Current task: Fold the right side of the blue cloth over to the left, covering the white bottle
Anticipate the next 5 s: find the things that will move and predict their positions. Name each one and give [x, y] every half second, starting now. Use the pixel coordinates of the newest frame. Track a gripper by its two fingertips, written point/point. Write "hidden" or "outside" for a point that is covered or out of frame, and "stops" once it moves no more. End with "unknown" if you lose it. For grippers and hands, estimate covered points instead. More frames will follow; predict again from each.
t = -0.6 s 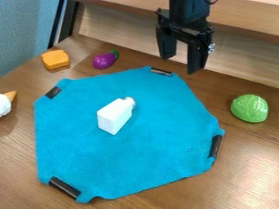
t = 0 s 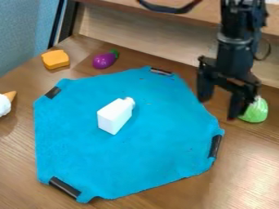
blue cloth: [123, 133] [123, 133] [123, 133] [123, 133] [134, 136] [157, 143] [143, 137] [131, 126] [126, 129] stops
white bottle: [116, 116] [116, 116] [116, 116] [116, 116] [128, 119] [154, 126] [155, 126] hidden hidden hidden hidden
black robot gripper: [203, 101]/[232, 119] [202, 125]/[234, 142] [201, 148]/[236, 165] [200, 152]/[223, 162] [218, 150]/[226, 154] [242, 135]/[250, 140] [194, 99]/[202, 102] [132, 82]/[139, 85] [106, 89]/[112, 92] [102, 92]/[116, 99] [98, 94]/[119, 105]

